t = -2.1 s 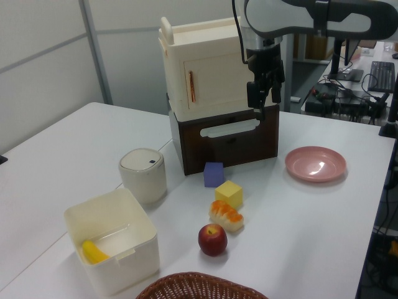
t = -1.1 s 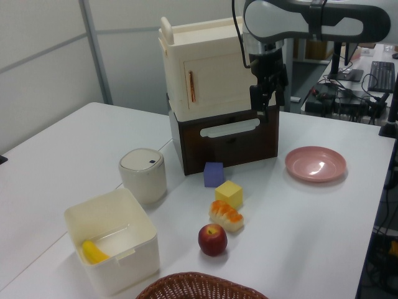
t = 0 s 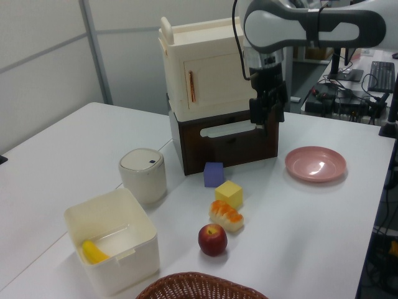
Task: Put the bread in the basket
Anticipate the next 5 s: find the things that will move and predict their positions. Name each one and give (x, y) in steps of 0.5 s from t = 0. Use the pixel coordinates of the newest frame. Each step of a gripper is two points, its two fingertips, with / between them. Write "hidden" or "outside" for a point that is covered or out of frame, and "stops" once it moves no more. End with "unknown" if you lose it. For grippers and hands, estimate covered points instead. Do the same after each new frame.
bread roll: (226, 216) (226, 216) (226, 216) (226, 216) (226, 216) (225, 212) (224, 198) (219, 210) (215, 242) (222, 263) (237, 271)
gripper: (280, 122)/(265, 136) (269, 133)/(254, 146) (256, 162)/(238, 176) (245, 199)/(223, 213) (241, 212)/(220, 225) (236, 215)/(226, 222) (235, 198)/(225, 205) (227, 209)/(216, 218) (230, 239)/(217, 256) (227, 237)/(209, 266) (228, 206)/(210, 232)

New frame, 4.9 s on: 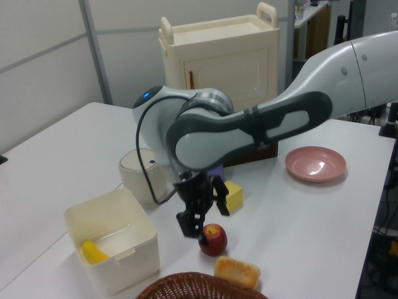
bread roll: (237, 273) (238, 268) (238, 268) (238, 268) (238, 268) (238, 266) (238, 236) (224, 244) (202, 276) (188, 286) (188, 286)
gripper: (225, 216)/(206, 243) (238, 204)/(222, 228) (245, 224)/(231, 247) (242, 241)/(227, 264) (238, 249)/(224, 273) (237, 256)/(226, 278) (235, 232)/(229, 241) (223, 237)/(217, 248) (207, 265)/(194, 289) (203, 237)/(185, 266) (218, 189)/(201, 212)

